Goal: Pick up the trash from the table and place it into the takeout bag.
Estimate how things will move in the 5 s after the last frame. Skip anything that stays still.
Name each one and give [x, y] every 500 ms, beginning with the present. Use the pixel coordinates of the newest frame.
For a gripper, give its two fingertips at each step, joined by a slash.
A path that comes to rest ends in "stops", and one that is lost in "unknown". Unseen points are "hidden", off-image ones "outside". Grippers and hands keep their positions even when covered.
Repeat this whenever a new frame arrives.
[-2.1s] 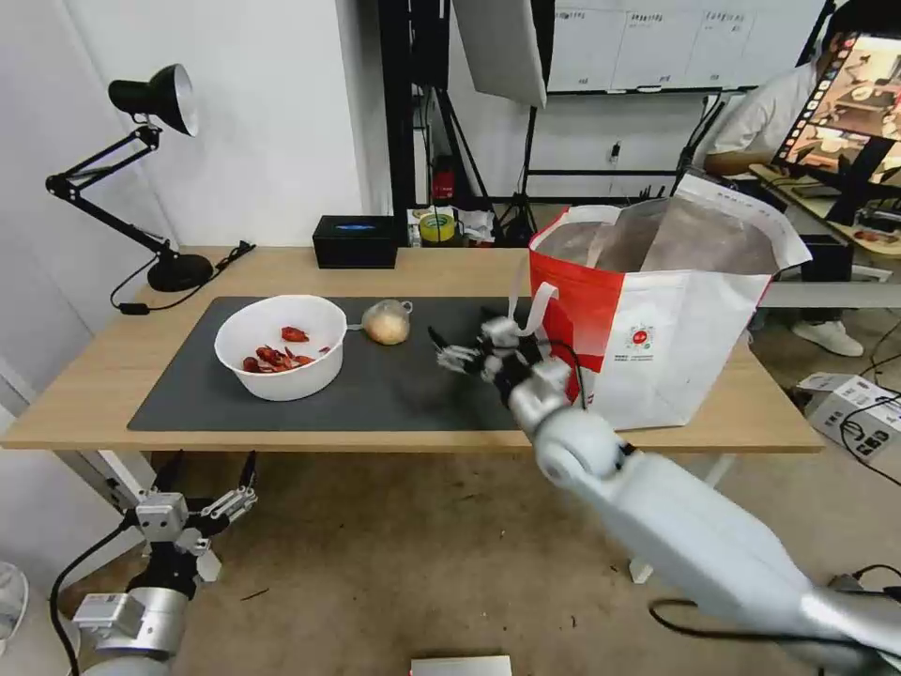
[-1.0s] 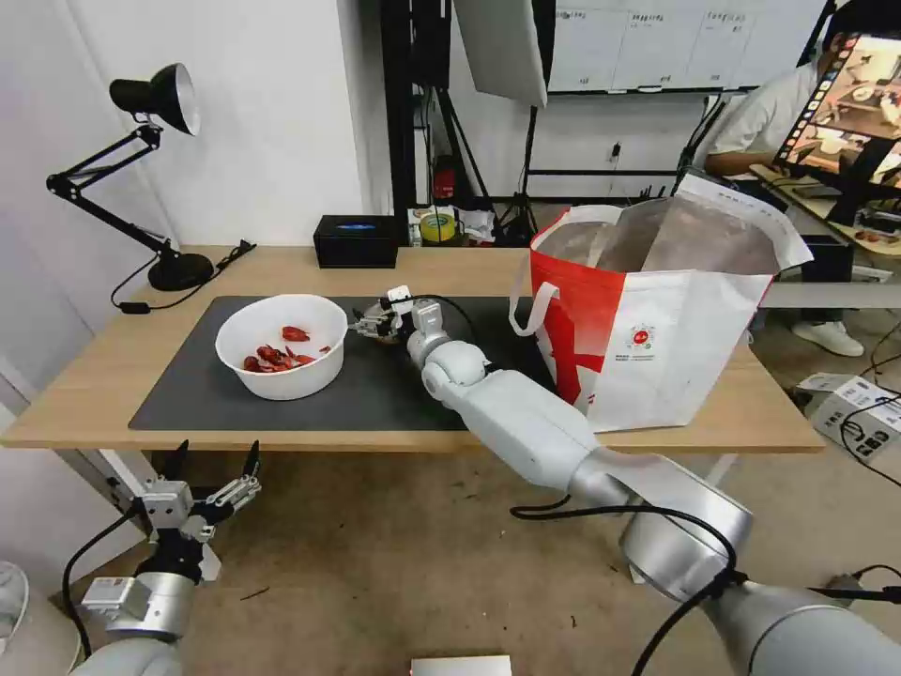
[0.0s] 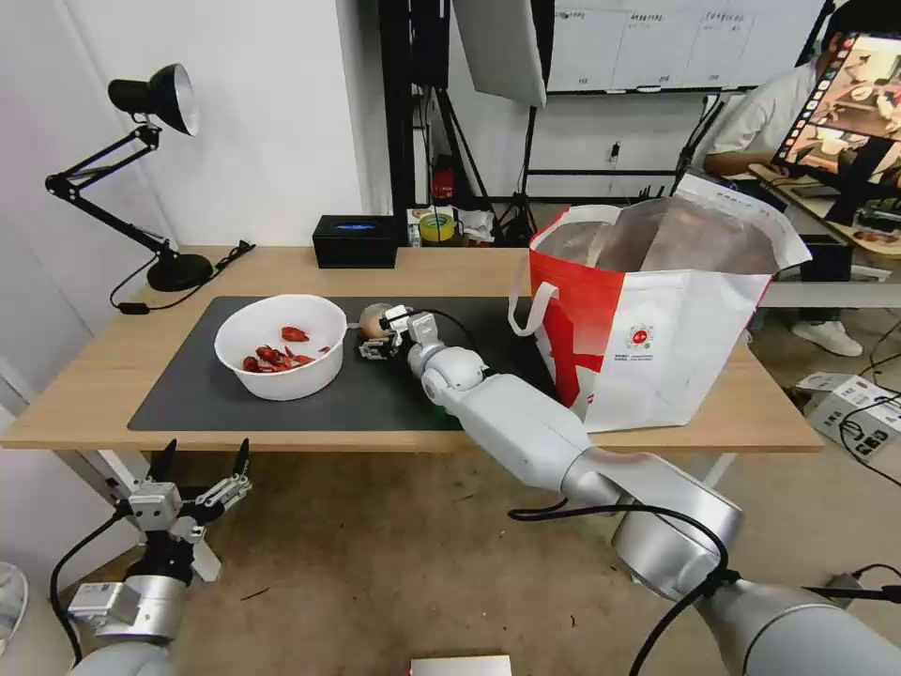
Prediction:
bun in clear plastic bag: [379, 321] [377, 317] [403, 299] [488, 219] [592, 192] [640, 190] [664, 197] hidden hidden hidden hidden
robot's left gripper: [175, 444]/[246, 441] [175, 448]/[246, 444] [186, 446]/[256, 444] [195, 453]/[265, 452] [194, 452]/[265, 452] [196, 451]/[267, 451] [202, 450]/[273, 450] [203, 448]/[274, 449] [198, 447]/[269, 448] stops
robot's right gripper: [400, 321]/[361, 338] [394, 324]/[374, 332] [407, 305]/[404, 307] [480, 221]/[475, 222] [601, 198]/[596, 198] [650, 202]/[630, 203] [687, 200]/[626, 204] [680, 213]/[607, 218] [645, 210]/[575, 213] [572, 301]/[511, 327] [576, 384]/[518, 408]

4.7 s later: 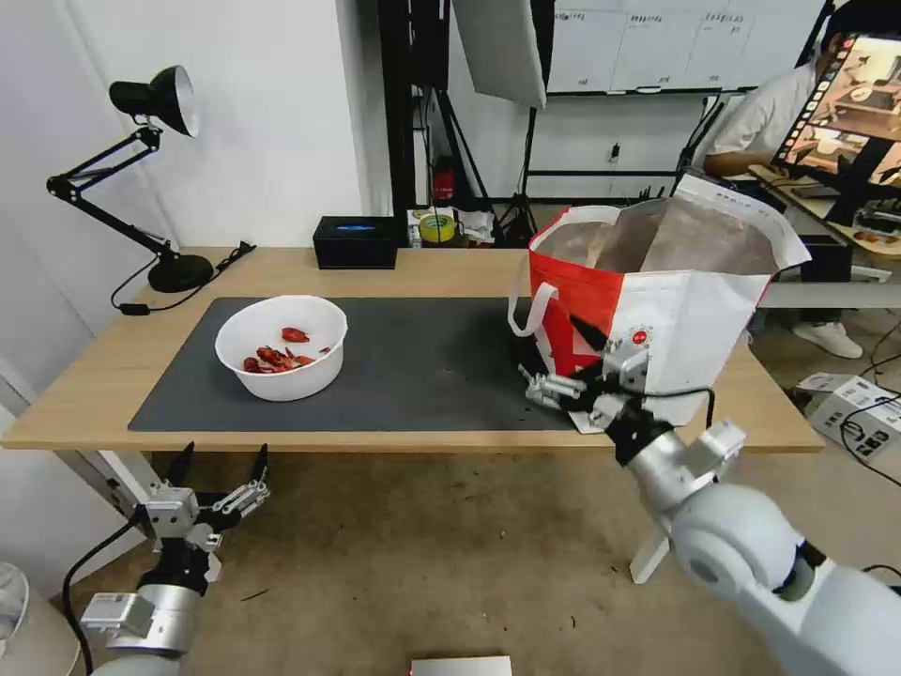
robot's left gripper: [192, 446]/[265, 445] [194, 451]/[266, 451] [199, 455]/[270, 455] [194, 446]/[265, 446] [161, 366]/[232, 365] [180, 343]/[241, 333] [177, 341]/[232, 328] [180, 348]/[233, 334] [190, 349]/[241, 334] [202, 353]/[252, 339] [203, 354]/[250, 341]
robot's right gripper: [571, 333]/[512, 359] [581, 418]/[522, 439] [586, 456]/[528, 472] stops

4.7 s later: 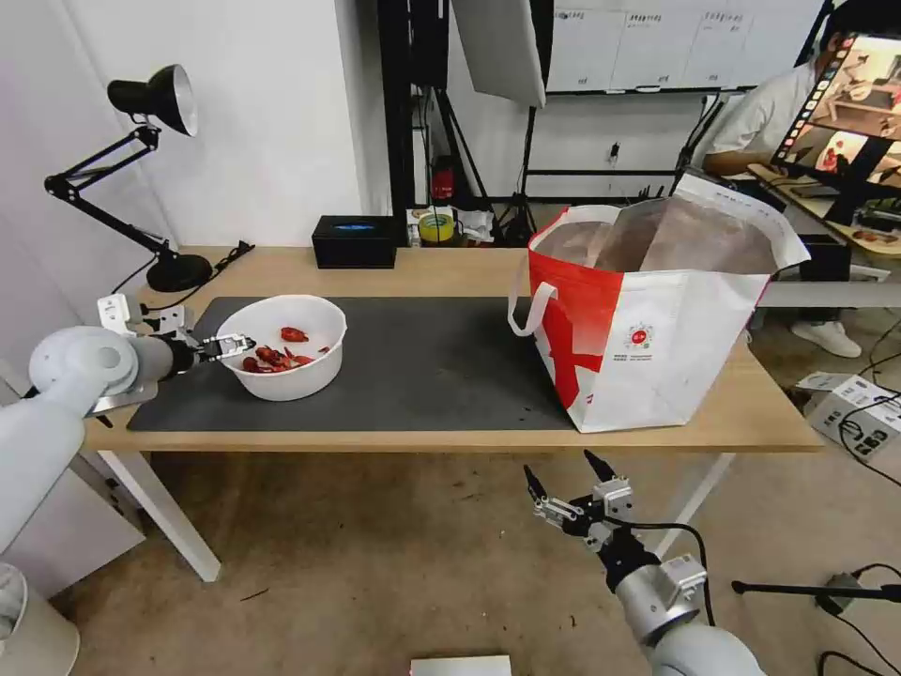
white bowl with crayfish shells: [280, 346] [279, 351] [278, 356] [290, 348] [353, 286] [417, 224] [489, 166] [603, 154] [636, 170] [628, 195] [609, 254]
robot's left gripper: [205, 356]/[254, 341] [205, 354]/[245, 343] [228, 355]/[239, 352] [235, 357]/[235, 357] [259, 307]/[259, 307] [343, 227]/[343, 226] [423, 146]/[423, 146] [548, 134]/[548, 134] [561, 141]/[561, 141] [566, 166]/[566, 166] [570, 185]/[582, 188]

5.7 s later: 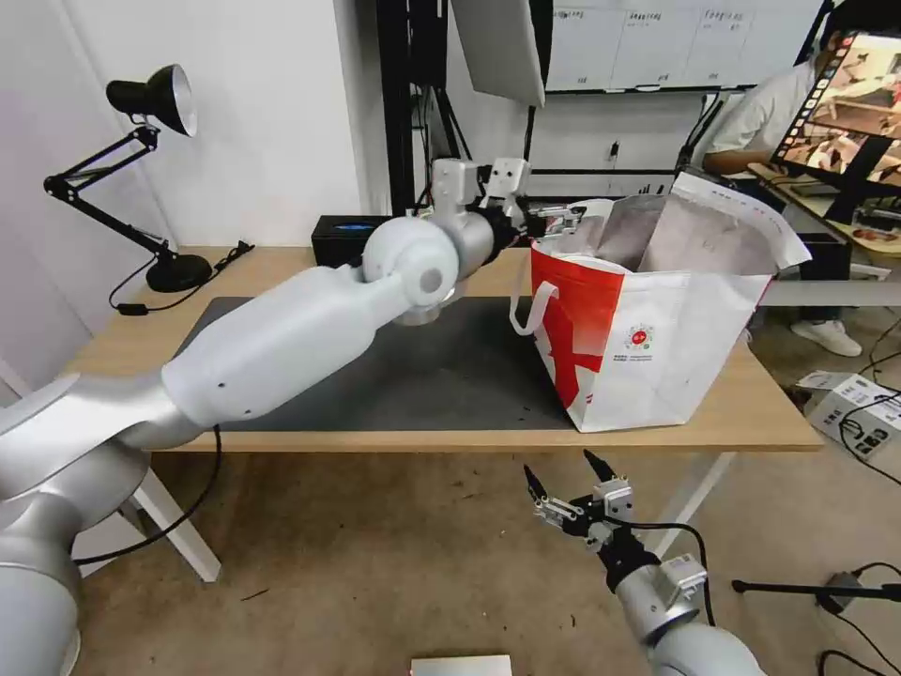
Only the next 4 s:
robot's left gripper: [525, 201]/[586, 210] [458, 193]/[516, 202] [347, 250]/[402, 265] [244, 307]/[303, 317] [178, 382]/[240, 383] [138, 451]/[205, 445] [146, 461]/[212, 458] stops

